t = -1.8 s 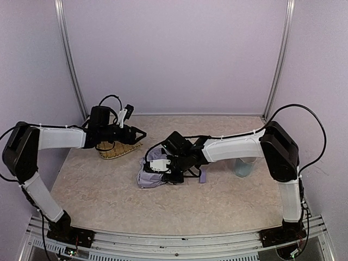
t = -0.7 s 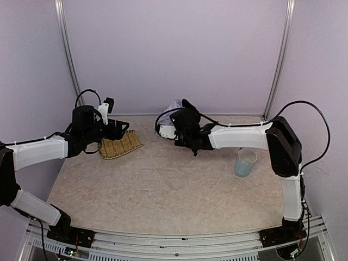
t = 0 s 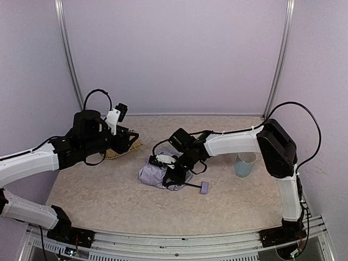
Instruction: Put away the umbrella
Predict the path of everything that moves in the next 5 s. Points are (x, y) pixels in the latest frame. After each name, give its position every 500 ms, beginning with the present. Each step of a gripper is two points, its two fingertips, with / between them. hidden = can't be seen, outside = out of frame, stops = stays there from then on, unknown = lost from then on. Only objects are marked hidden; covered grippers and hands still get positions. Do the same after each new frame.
lavender folding umbrella: (169, 174) (175, 179) (175, 179) (175, 179) (179, 176) (181, 174) (182, 174) (182, 174) (181, 176) (179, 179) (180, 179)
robot's left gripper: (128, 131)/(138, 136) (158, 178)/(160, 197) (162, 173)/(162, 191) (161, 168)/(160, 190) (165, 173)/(165, 186) (167, 177)/(168, 186) (167, 178)/(167, 183) (167, 180)/(167, 184) (165, 174)/(166, 184) (147, 151)/(154, 168) (157, 168)/(161, 190)
robot's right gripper: (165, 186)/(166, 182) (169, 190)/(170, 188) (172, 186)/(172, 186) (172, 187)/(172, 186) (172, 184)/(173, 184) (180, 176)/(185, 170) (184, 181)/(187, 164) (177, 184)/(176, 165) (177, 183)/(177, 176) (176, 188)/(176, 182) (177, 190)/(177, 188)

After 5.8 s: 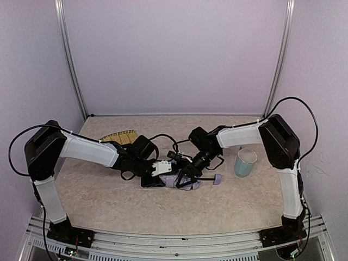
lavender folding umbrella: (181, 179) (184, 176) (184, 178) (181, 180) (179, 183) (179, 183) (184, 181) (186, 180) (185, 180) (183, 178) (179, 143)
robot's left gripper: (163, 178)/(163, 186) (163, 179)/(164, 186) (164, 182)/(164, 188) (158, 175)/(160, 191) (153, 163)/(157, 186) (160, 176)/(160, 188) (164, 181)/(164, 185) (164, 181)/(163, 186) (163, 181)/(163, 186) (155, 169)/(156, 187) (135, 115)/(145, 137)
robot's right gripper: (178, 186)/(180, 181) (186, 183)/(190, 165) (181, 188)/(182, 167) (180, 185)/(181, 178) (177, 189)/(177, 184) (176, 191)/(176, 188) (181, 190)/(184, 181) (182, 192)/(184, 172) (182, 189)/(182, 174) (180, 184)/(180, 178) (177, 151)/(178, 144)

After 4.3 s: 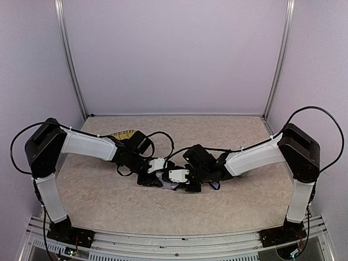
lavender folding umbrella: (184, 180) (180, 158) (175, 122) (169, 104) (169, 103) (171, 103) (178, 106) (174, 136) (174, 167) (174, 185) (174, 185)
robot's left gripper: (161, 179)/(161, 186) (139, 126)/(150, 147) (133, 118)/(139, 140) (145, 125)/(149, 138) (159, 130)/(160, 135) (149, 133)/(149, 133) (151, 136)/(151, 136) (160, 123)/(160, 123) (161, 145)/(161, 145) (160, 165)/(160, 165) (156, 143)/(159, 150)
robot's right gripper: (180, 185)/(180, 180) (180, 171)/(181, 164) (172, 109)/(174, 102) (168, 106)/(170, 98) (166, 107)/(167, 98) (180, 94)/(183, 87) (180, 106)/(181, 99) (173, 150)/(172, 142) (171, 180)/(172, 173) (174, 196)/(174, 189) (175, 194)/(175, 187)

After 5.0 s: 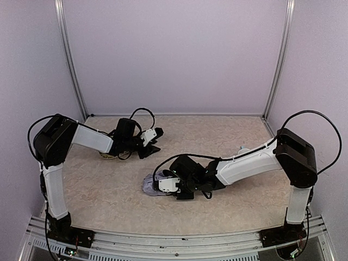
lavender folding umbrella: (174, 185) (173, 185) (172, 192) (173, 192) (175, 193) (177, 193) (180, 193) (185, 194) (192, 199) (196, 202) (196, 203)
robot's left gripper: (156, 143)/(159, 150) (135, 132)/(141, 139) (144, 173)/(151, 191) (154, 185)/(156, 205) (157, 179)/(158, 200) (160, 178)/(159, 202) (164, 187)/(163, 197) (167, 188)/(166, 196) (171, 194)/(170, 203) (175, 198)/(174, 206) (174, 199)/(173, 207)
robot's right gripper: (175, 194)/(175, 187) (174, 195)/(174, 188) (173, 203)/(172, 197) (173, 202)/(173, 197) (177, 202)/(177, 197) (180, 201)/(180, 196) (183, 200)/(183, 195) (185, 200)/(190, 184) (191, 160)/(198, 148) (183, 164)/(188, 160) (177, 180)/(181, 180)

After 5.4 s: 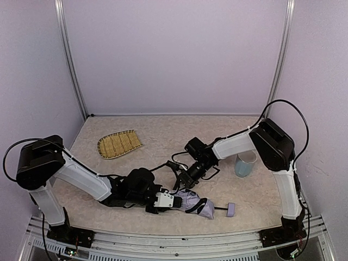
lavender folding umbrella: (195, 203) (197, 210) (199, 210) (191, 203) (188, 199) (187, 196) (187, 161) (186, 135) (188, 123) (196, 116) (198, 134)
robot's left gripper: (174, 199)/(172, 208) (175, 206)/(173, 215) (176, 205)/(174, 214) (168, 197)/(167, 206) (164, 196)/(164, 204) (163, 192)/(163, 200) (152, 143)/(168, 169) (144, 144)/(153, 157) (172, 145)/(180, 163) (177, 156)/(177, 156) (173, 149)/(173, 149)
robot's right gripper: (174, 192)/(174, 192) (184, 163)/(184, 163) (192, 170)/(193, 169) (194, 196)/(198, 183) (186, 212)/(188, 196) (183, 202)/(184, 197) (187, 166)/(189, 160) (187, 137)/(189, 130) (189, 130)/(191, 122) (193, 127)/(195, 119) (202, 139)/(202, 131)

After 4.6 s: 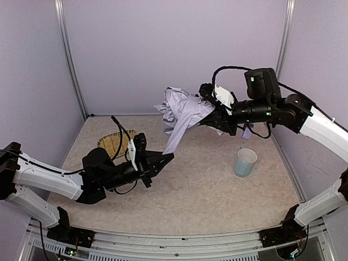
lavender folding umbrella: (198, 114) (198, 140) (188, 184) (185, 196) (183, 197) (183, 199) (184, 201) (184, 202) (186, 202) stops
robot's left gripper: (173, 155)/(173, 155) (174, 144)/(174, 144) (178, 164)/(178, 164) (172, 177)/(172, 177) (164, 147)/(170, 159) (152, 149)/(162, 162) (155, 192)/(162, 213) (160, 198)/(163, 211) (163, 203)/(164, 210) stops
robot's right gripper: (201, 119)/(203, 112) (202, 151)/(201, 142) (191, 196)/(191, 189) (185, 206)/(185, 199) (183, 207)/(182, 200) (183, 209)/(182, 203) (184, 211)/(183, 206) (184, 212)/(184, 207) (186, 212)/(185, 202) (190, 196)/(191, 175) (178, 182)/(185, 179)

